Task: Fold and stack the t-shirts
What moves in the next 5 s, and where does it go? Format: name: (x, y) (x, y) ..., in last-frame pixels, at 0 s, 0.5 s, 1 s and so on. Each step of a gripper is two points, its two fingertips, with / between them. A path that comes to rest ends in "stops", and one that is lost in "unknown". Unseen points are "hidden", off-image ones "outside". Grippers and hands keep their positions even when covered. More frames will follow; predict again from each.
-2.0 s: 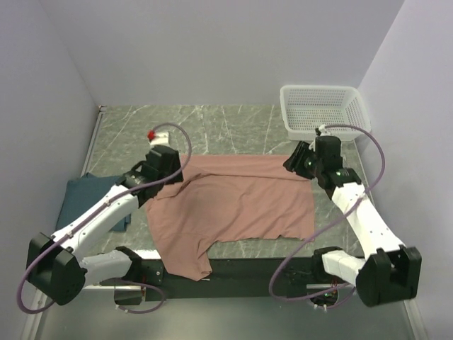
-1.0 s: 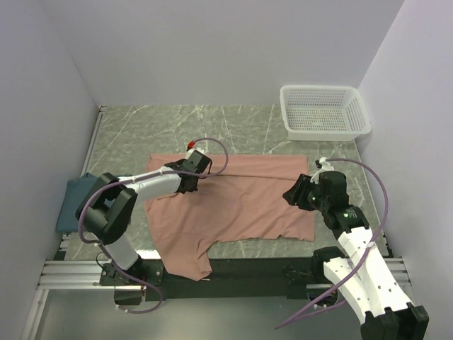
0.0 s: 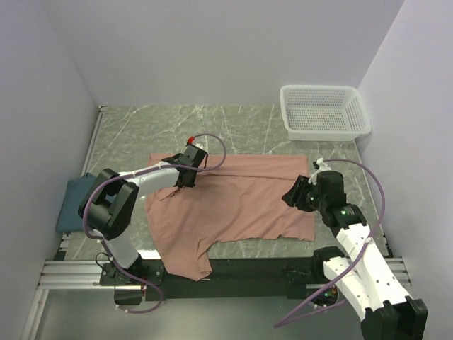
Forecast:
robot's left gripper: (182, 180)/(187, 182) (183, 182)/(188, 184) (183, 185)/(189, 187) (184, 186)/(186, 187) (189, 186)/(189, 186) (189, 189)/(204, 192) (149, 193)/(165, 185) (153, 197)/(166, 189) (156, 197)/(167, 190) (159, 196)/(166, 192) (160, 196)/(164, 193)
robot's right gripper: (283, 197)/(291, 199) (283, 197)/(291, 200) (282, 199)/(290, 201) (282, 200)/(290, 202) (281, 200)/(289, 202) (271, 197)/(278, 199) (222, 186)/(229, 188) (193, 187)/(198, 189) stops

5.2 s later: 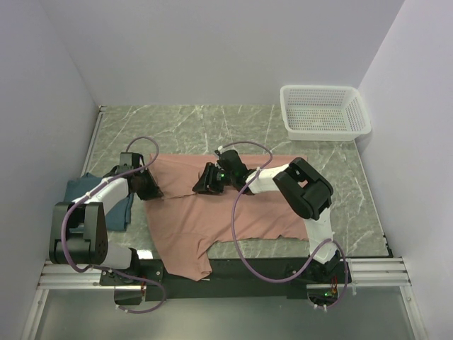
robot's left gripper: (162, 195)/(163, 194) (162, 189)/(162, 189) (159, 187)/(159, 187) (158, 195)/(158, 195) (158, 199)/(158, 199) (157, 199)/(157, 199) (158, 199)/(158, 199) (158, 199)/(158, 199) (159, 198)/(159, 198) (154, 201)/(162, 195) (150, 170)/(159, 162)
robot's right gripper: (193, 190)/(198, 192) (194, 192)/(194, 192) (197, 186)/(197, 186) (198, 189)/(205, 190) (195, 188)/(201, 190) (195, 191)/(199, 192) (195, 193)/(198, 194) (197, 195)/(197, 195) (199, 195)/(199, 195) (200, 196)/(206, 197) (265, 160)/(269, 164)

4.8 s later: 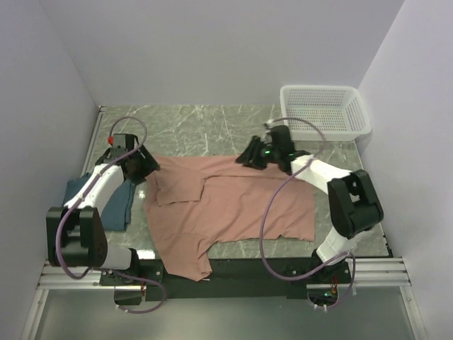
pink t-shirt: (221, 205) (221, 205) (220, 205) (219, 205) (219, 205) (219, 199) (219, 196) (219, 195) (221, 194) (225, 195) (225, 195)
robot's left gripper: (146, 179)/(159, 169) (157, 164)/(160, 161) (150, 166)/(155, 162) (148, 162)/(161, 152) (165, 170)/(180, 164) (172, 162)/(186, 157) (169, 158)/(186, 152) (142, 194)/(159, 183) (142, 211)/(155, 202) (147, 212)/(157, 205) (155, 216)/(160, 213)
robot's right gripper: (236, 161)/(242, 164) (290, 163)/(294, 168) (299, 165)/(302, 170) (299, 163)/(304, 167) (287, 166)/(293, 168) (287, 160)/(292, 162) (290, 153)/(297, 155) (284, 184)/(292, 187) (292, 198)/(299, 200) (300, 194)/(306, 198) (295, 201)/(301, 204)

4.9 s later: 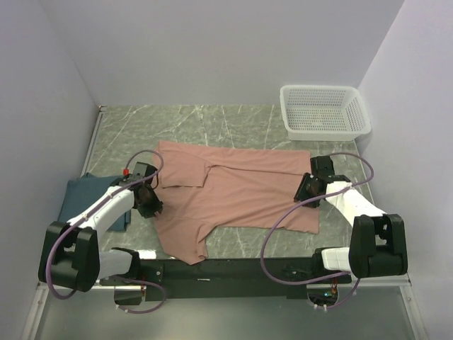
robot's left gripper: (155, 215)/(160, 212) (155, 218)/(158, 216) (152, 219)/(152, 219) (151, 218)/(151, 218) (153, 213)/(153, 213) (155, 210)/(155, 210) (155, 210)/(155, 210) (155, 211)/(155, 211) (153, 213)/(153, 213) (151, 213)/(151, 213) (149, 213)/(149, 213)
robot's right gripper: (295, 200)/(302, 204) (294, 202)/(301, 205) (295, 200)/(302, 204) (298, 198)/(305, 202) (307, 208)/(317, 215) (307, 221)/(316, 229) (305, 227)/(312, 235) (311, 230)/(311, 230) (314, 229)/(314, 229) (318, 218)/(318, 218) (317, 219)/(317, 219)

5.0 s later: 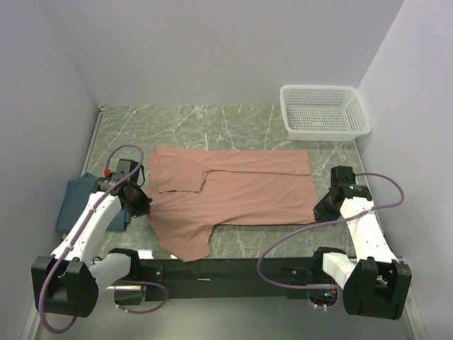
pink t-shirt: (222, 194) (223, 196) (223, 197) (223, 196) (223, 193) (224, 185) (224, 179) stops
robot's left gripper: (148, 212)/(148, 212) (151, 223)/(152, 221) (146, 228)/(157, 219) (153, 225)/(154, 224) (151, 215)/(151, 215) (149, 197)/(149, 197) (151, 183)/(151, 183) (150, 177)/(151, 176) (136, 185)/(151, 174) (141, 206)/(154, 192) (146, 200)/(156, 186)
robot's right gripper: (317, 219)/(317, 219) (315, 220)/(315, 220) (315, 220)/(315, 220) (315, 219)/(315, 219) (320, 211)/(320, 211) (320, 197)/(320, 197) (316, 187)/(316, 187) (310, 183)/(312, 184) (314, 177)/(321, 183) (309, 196)/(314, 205) (306, 192)/(310, 201)

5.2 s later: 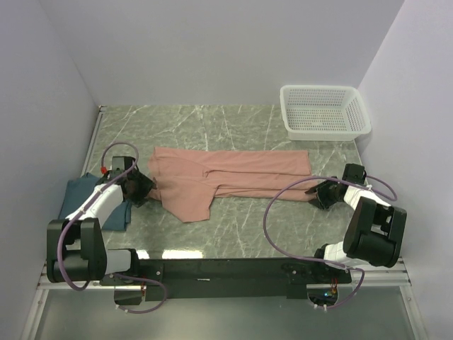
robot's left gripper: (147, 199)/(155, 188) (146, 196)/(146, 196) (145, 204)/(147, 203) (139, 215)/(153, 199) (167, 228)/(175, 221) (179, 197)/(179, 197) (184, 159)/(184, 158) (182, 149)/(183, 148) (165, 160)/(181, 150) (137, 204)/(153, 190) (138, 205)/(150, 194)
robot's right gripper: (307, 193)/(310, 200) (315, 199)/(315, 199) (318, 207)/(318, 207) (311, 199)/(318, 207) (295, 202)/(303, 208) (290, 205)/(298, 210) (282, 199)/(290, 202) (276, 195)/(285, 197) (274, 186)/(284, 187) (259, 184)/(268, 181) (256, 190)/(263, 187)

